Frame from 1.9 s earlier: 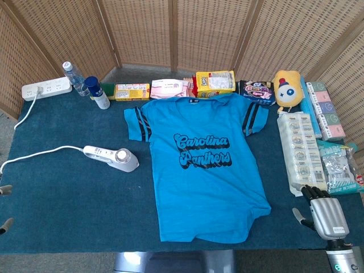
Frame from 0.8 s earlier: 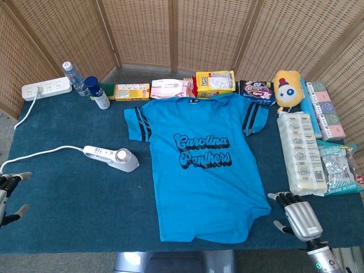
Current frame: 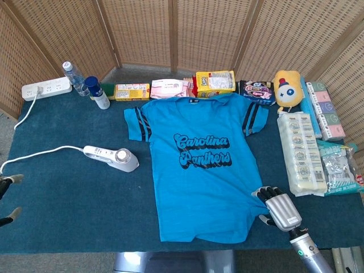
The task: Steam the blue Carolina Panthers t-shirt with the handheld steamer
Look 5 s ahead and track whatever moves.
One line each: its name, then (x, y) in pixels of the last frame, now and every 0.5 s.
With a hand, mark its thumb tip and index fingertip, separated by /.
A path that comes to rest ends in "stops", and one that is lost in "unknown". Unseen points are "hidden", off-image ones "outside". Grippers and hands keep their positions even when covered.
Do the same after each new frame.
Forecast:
left robot hand: (20, 208)/(23, 176) (19, 209)/(22, 177) (22, 208)/(24, 177) (23, 208)/(26, 176) (43, 201)/(51, 171) (68, 186)/(79, 156) (85, 169)/(96, 139) (92, 163)/(103, 135) (101, 159)/(113, 133) (108, 156)/(122, 130) (110, 156)/(118, 143)
right robot hand: (260, 216)/(252, 194) (253, 211)/(250, 199) (255, 212)/(253, 204) (257, 214)/(255, 207) (256, 212)/(255, 205) (256, 210)/(255, 203) (259, 209)/(258, 201) (261, 207)/(260, 200) (264, 205)/(263, 198) (266, 204)/(264, 197) (266, 203)/(265, 196)

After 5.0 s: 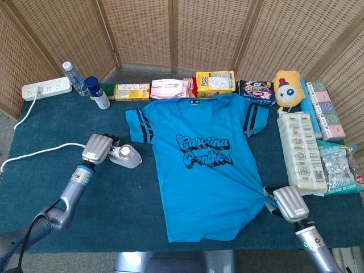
white handheld steamer: (118, 155) (116, 157) (111, 159) (120, 162) (146, 167) (174, 178) (182, 180) (175, 172) (173, 171) (190, 183) (187, 189)
left robot hand: (110, 156)/(118, 143) (107, 159)/(114, 148) (103, 160)/(107, 149) (110, 162)/(114, 151) (135, 165)/(141, 155) (164, 176)/(171, 166) (173, 178)/(180, 168) (166, 170)/(172, 160) (165, 169)/(172, 159) (182, 180)/(188, 171) (179, 185)/(187, 177)

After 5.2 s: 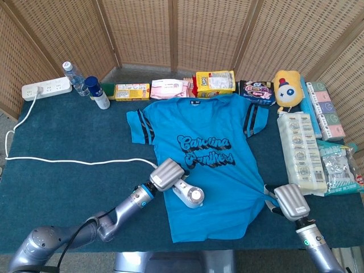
white handheld steamer: (184, 191) (175, 176) (170, 165) (175, 163) (176, 162) (173, 157) (176, 158) (184, 165) (183, 167) (187, 178) (185, 187)
left robot hand: (176, 186)/(184, 178) (167, 173)/(174, 164) (162, 163)/(168, 153) (167, 162)/(174, 152) (168, 160)/(175, 151) (165, 156)/(171, 146) (168, 157)/(174, 148) (176, 163)/(183, 155) (175, 165)/(182, 156) (179, 175)/(186, 167) (178, 183)/(186, 175)
right robot hand: (266, 201)/(265, 194) (260, 205)/(259, 198) (252, 209)/(251, 202) (250, 210)/(248, 203) (249, 211)/(247, 204) (248, 214)/(246, 207) stops

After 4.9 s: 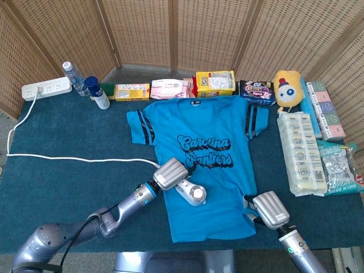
white handheld steamer: (186, 189) (180, 173) (170, 154) (170, 152) (179, 154) (190, 156) (184, 154) (171, 147) (148, 142) (115, 143) (118, 147)
left robot hand: (179, 185)/(187, 177) (172, 170)/(180, 162) (161, 152)/(167, 143) (161, 152)/(167, 142) (171, 155)/(177, 144) (182, 158)/(188, 147) (176, 155)/(181, 145) (162, 148)/(167, 138) (139, 144)/(143, 133) (106, 146)/(108, 135) (109, 149)/(112, 138)
right robot hand: (247, 214)/(245, 207) (247, 214)/(245, 207) (249, 214)/(246, 207) (251, 213)/(249, 206) (254, 212)/(253, 205) (257, 212)/(255, 205) (255, 213)/(253, 206) (253, 214)/(250, 207) (249, 215)/(246, 208) (244, 217)/(241, 209) (245, 216)/(242, 209)

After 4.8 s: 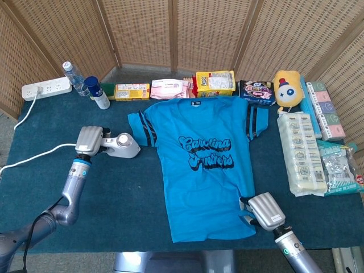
white handheld steamer: (114, 146) (123, 148) (128, 150) (128, 151) (126, 150) (126, 150) (125, 150) (128, 150) (131, 152) (133, 154) (133, 154)
left robot hand: (105, 148)/(108, 137) (114, 151)/(117, 140) (119, 153)/(121, 135) (119, 154)/(118, 124) (119, 153)/(116, 119) (118, 153)/(115, 118) (117, 153)/(114, 118) (123, 152)/(123, 116) (127, 154)/(125, 117) (125, 157)/(120, 122) (116, 160)/(109, 124)
right robot hand: (245, 217)/(242, 209) (246, 216)/(244, 208) (247, 216)/(245, 208) (248, 216)/(245, 209) (248, 218)/(245, 208) (248, 220)/(240, 191) (250, 218)/(240, 180) (251, 216)/(241, 178) (251, 216)/(242, 178) (250, 217)/(241, 179) (253, 216)/(244, 179)

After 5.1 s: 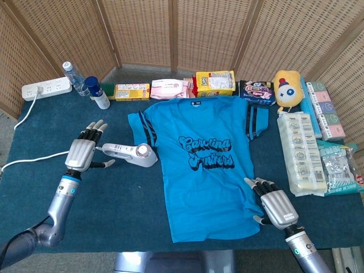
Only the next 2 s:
left robot hand: (114, 160)/(107, 125) (77, 184)/(66, 145) (49, 207)/(35, 165) (38, 219)/(22, 177) (39, 217)/(24, 175)
right robot hand: (254, 216)/(245, 179) (267, 208)/(262, 173) (281, 205)/(281, 173) (293, 206)/(296, 176) (297, 206)/(301, 179)

